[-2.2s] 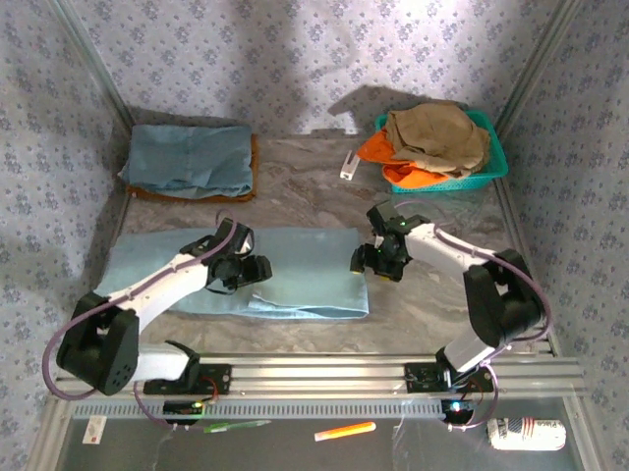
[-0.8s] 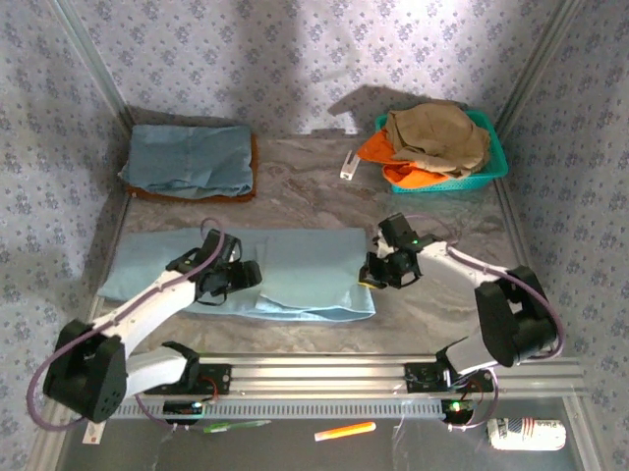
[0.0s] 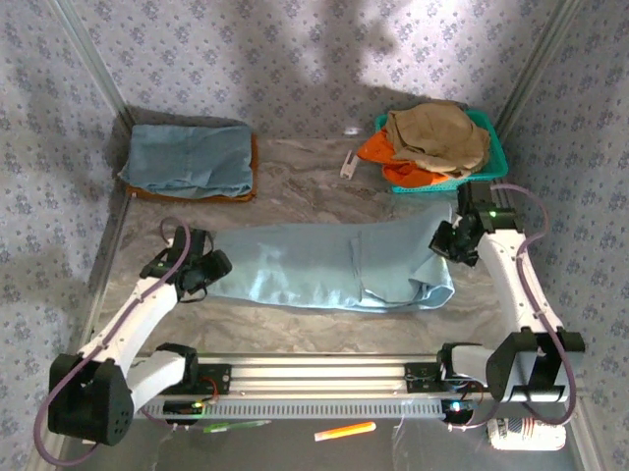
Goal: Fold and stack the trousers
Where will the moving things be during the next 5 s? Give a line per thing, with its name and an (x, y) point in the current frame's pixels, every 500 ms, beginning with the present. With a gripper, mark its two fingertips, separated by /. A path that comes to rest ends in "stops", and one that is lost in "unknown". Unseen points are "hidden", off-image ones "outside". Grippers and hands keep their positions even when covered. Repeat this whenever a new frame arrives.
light blue trousers: (332, 264) (297, 265) (286, 265) (280, 263) (280, 260) (280, 260) (275, 256) (264, 257) (259, 259) stops
robot's left gripper: (202, 278)/(223, 265) (212, 278)/(212, 278) (216, 273)/(216, 273) (203, 282)/(215, 271) (187, 269)/(204, 253) (235, 245)/(247, 240) (246, 224)/(247, 224) (205, 248)/(223, 242) (199, 232)/(212, 226) (219, 280)/(219, 280) (205, 267)/(218, 256)
robot's right gripper: (441, 252)/(441, 252) (344, 236)/(344, 236) (252, 236)/(252, 236) (223, 244)/(240, 245) (252, 225)/(273, 227) (338, 250)/(360, 256) (341, 252)/(363, 258) (330, 259)/(352, 263) (300, 256)/(301, 256) (295, 295)/(295, 295) (301, 281)/(302, 281)

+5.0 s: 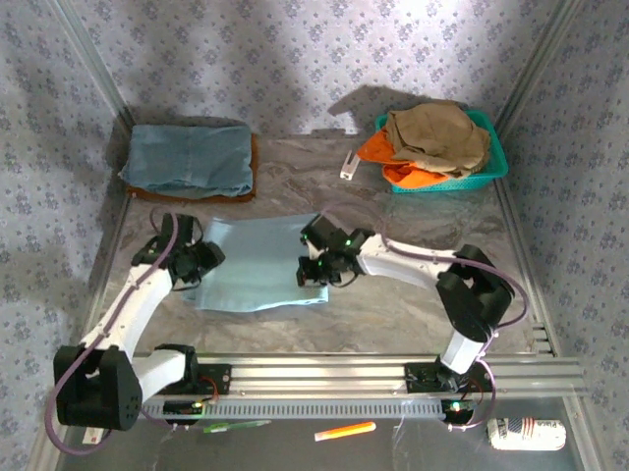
light blue trousers: (258, 263) (258, 262) (280, 273) (302, 284) stops
folded blue jeans: (189, 160) (189, 160) (189, 160) (189, 160) (189, 160) (187, 158) (189, 160) (229, 180) (240, 185) stops
folded rust-brown trousers: (193, 168) (193, 168) (193, 168) (193, 168) (193, 168) (191, 166) (193, 168) (233, 187) (243, 192) stops
robot's left gripper: (205, 268)/(218, 258) (202, 258)/(212, 250) (227, 273)/(235, 267) (212, 241)/(232, 228) (236, 202)/(259, 198) (239, 197)/(252, 195) (243, 203)/(244, 203) (283, 221)/(283, 221) (277, 213)/(310, 209) (226, 294)/(258, 281) (225, 308)/(248, 295)
robot's right gripper: (301, 283)/(302, 283) (311, 248)/(311, 248) (338, 258)/(338, 258) (360, 253)/(369, 255) (367, 239)/(388, 247) (373, 235)/(393, 245) (375, 238)/(395, 248) (375, 241)/(394, 251) (368, 245)/(388, 254) (347, 271)/(371, 273) (353, 274)/(377, 274)

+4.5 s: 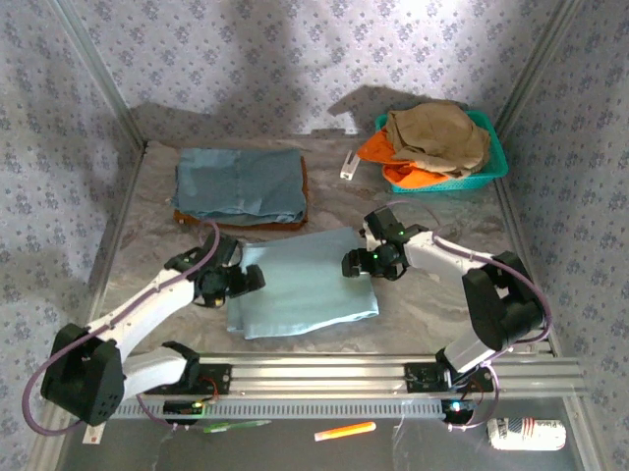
light blue trousers: (302, 284) (300, 284) (297, 284) (291, 268) (285, 249) (273, 226) (244, 186) (240, 177) stops
robot's left gripper: (226, 295)/(258, 282) (225, 308)/(248, 295) (236, 298)/(242, 295) (234, 298)/(238, 296) (232, 273)/(234, 272) (209, 220)/(212, 219) (180, 184)/(182, 182) (184, 179)/(186, 178) (169, 187)/(187, 174) (183, 162)/(190, 156) (203, 191)/(203, 190)
robot's right gripper: (347, 271)/(372, 273) (353, 274)/(377, 274) (351, 283)/(365, 284) (351, 282)/(351, 282) (354, 269)/(354, 269) (337, 224)/(337, 224) (300, 181)/(301, 181) (298, 173)/(298, 173) (306, 171)/(315, 175) (287, 177)/(291, 178) (284, 200)/(284, 200)

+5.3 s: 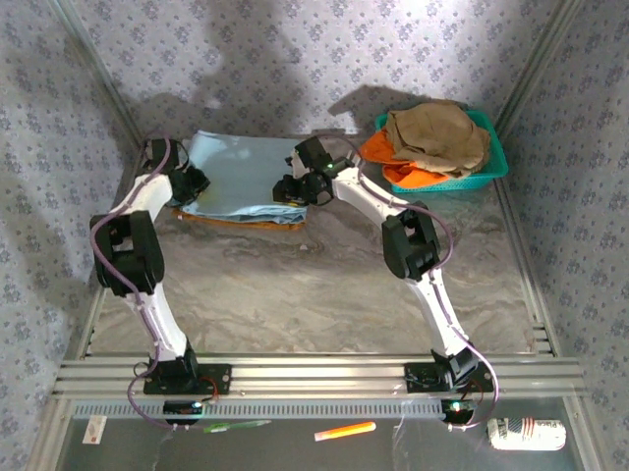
light blue trousers: (241, 177) (241, 177) (234, 175) (206, 172) (206, 172) (188, 154) (181, 149) stops
folded blue jeans: (240, 185) (240, 185) (234, 184) (207, 181) (207, 181) (190, 163) (184, 157) stops
folded rust-brown trousers: (243, 192) (243, 192) (237, 191) (210, 187) (210, 187) (194, 169) (187, 163) stops
robot's left gripper: (201, 190)/(204, 186) (178, 218)/(195, 196) (189, 253)/(207, 232) (212, 253)/(233, 236) (250, 228)/(269, 219) (248, 199)/(264, 189) (233, 196)/(252, 186) (185, 206)/(225, 196) (173, 256)/(212, 255) (170, 247)/(207, 245) (179, 236)/(212, 233)
robot's right gripper: (277, 199)/(286, 200) (308, 175)/(323, 182) (288, 198)/(297, 202) (265, 198)/(280, 203) (337, 187)/(354, 194) (368, 205)/(385, 212) (382, 216)/(400, 224) (391, 211)/(422, 220) (388, 224)/(426, 216) (400, 227)/(436, 217) (409, 227)/(444, 221)

